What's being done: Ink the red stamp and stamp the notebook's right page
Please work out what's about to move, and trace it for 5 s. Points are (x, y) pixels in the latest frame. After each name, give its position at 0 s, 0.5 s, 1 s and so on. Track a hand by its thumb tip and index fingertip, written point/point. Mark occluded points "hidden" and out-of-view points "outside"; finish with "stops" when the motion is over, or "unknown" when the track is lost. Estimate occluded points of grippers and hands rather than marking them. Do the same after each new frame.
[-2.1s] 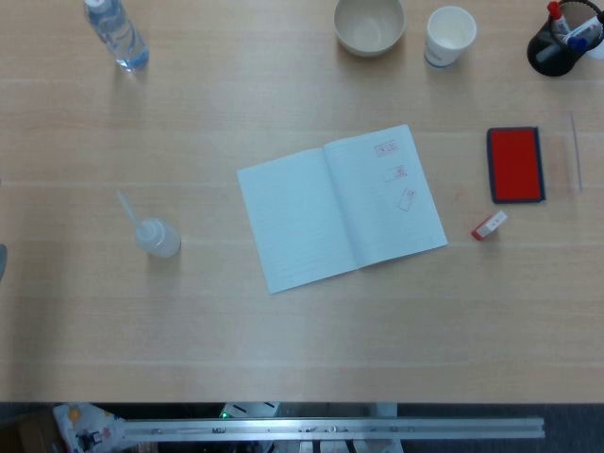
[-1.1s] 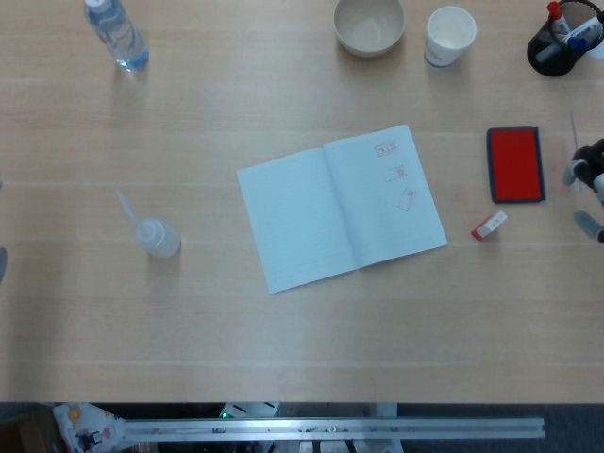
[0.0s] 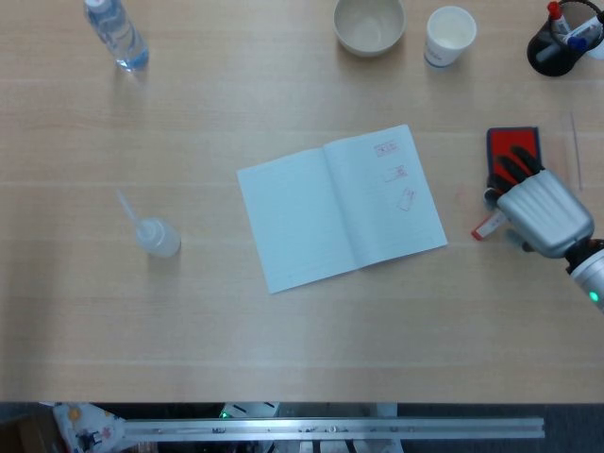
red and white stamp: (489, 226) (489, 226) (489, 226) (489, 229) (505, 200) (526, 185) (523, 180) (520, 178) (518, 176) (500, 181) (455, 203)
right robot hand: (509, 234)/(490, 207) (504, 233)/(488, 209) (499, 230)/(486, 212) (497, 233)/(485, 218) (514, 205)/(505, 189) (534, 190)/(525, 174) (532, 186)/(523, 170) (528, 183)/(520, 166) (525, 181)/(517, 164) (509, 187)/(502, 170) (465, 209)/(456, 192)

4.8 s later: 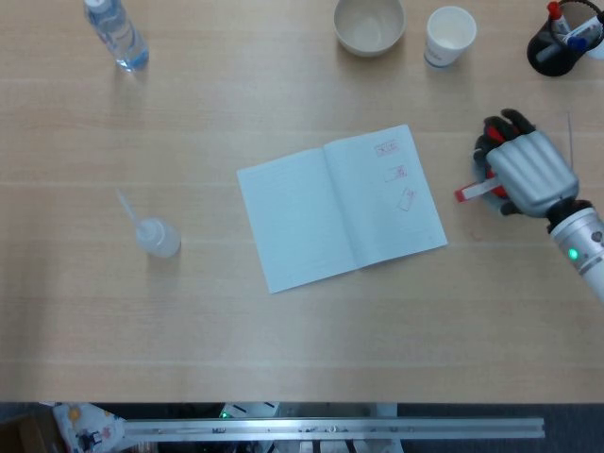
red and white stamp: (478, 189) (421, 226) (414, 230) (412, 231) (413, 229) (413, 230) (418, 230) (455, 222) (478, 220) stops
right robot hand: (488, 195)/(479, 177) (431, 230)/(421, 213) (425, 234)/(412, 217) (420, 235)/(406, 219) (421, 234)/(407, 218) (420, 234)/(406, 218) (426, 234)/(413, 218) (464, 227)/(451, 211) (487, 225)/(476, 208) (486, 225)/(476, 208) (487, 222)/(470, 197)

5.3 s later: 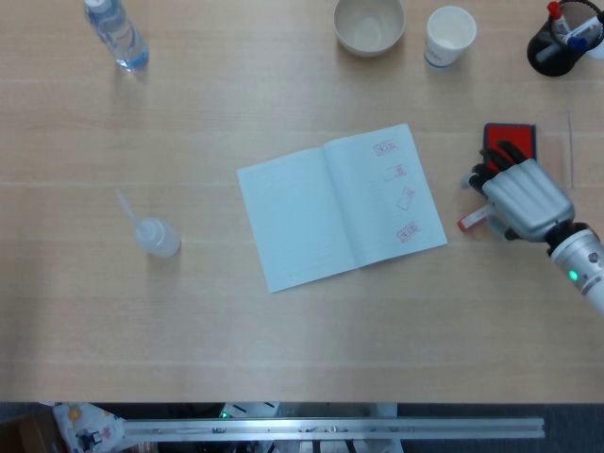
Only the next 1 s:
right robot hand: (492, 220)/(465, 185) (559, 197)/(541, 162) outside

